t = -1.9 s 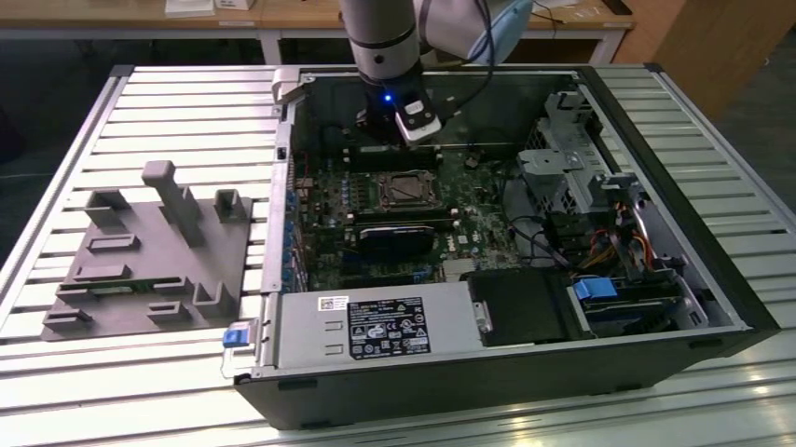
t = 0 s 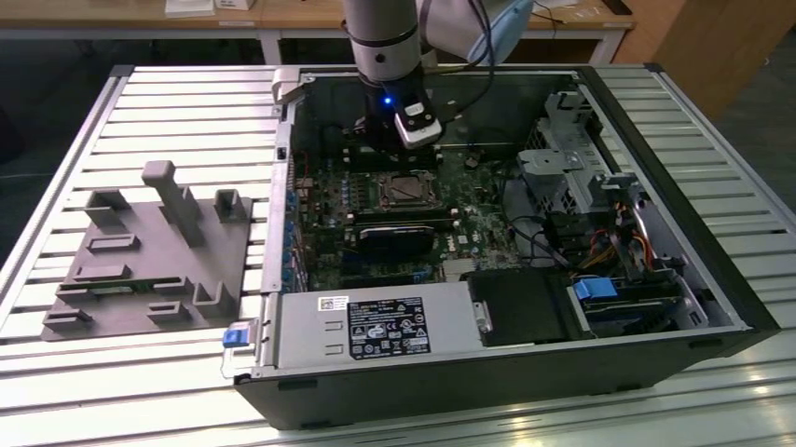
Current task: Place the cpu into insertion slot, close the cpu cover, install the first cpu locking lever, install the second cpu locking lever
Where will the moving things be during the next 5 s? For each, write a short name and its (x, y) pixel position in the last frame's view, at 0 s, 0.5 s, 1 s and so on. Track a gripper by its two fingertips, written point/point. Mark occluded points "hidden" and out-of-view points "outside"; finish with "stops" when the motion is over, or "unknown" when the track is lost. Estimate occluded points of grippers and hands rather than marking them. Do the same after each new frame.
gripper: (408, 171)/(408, 171) (408, 177)/(408, 177) (410, 180)/(410, 180) (414, 184)/(414, 184) (415, 185)/(415, 185) (414, 185)/(414, 185) (407, 187)/(407, 187) (406, 187)/(406, 187) (406, 184)/(406, 184) (407, 180)/(407, 180) (407, 178)/(407, 178)

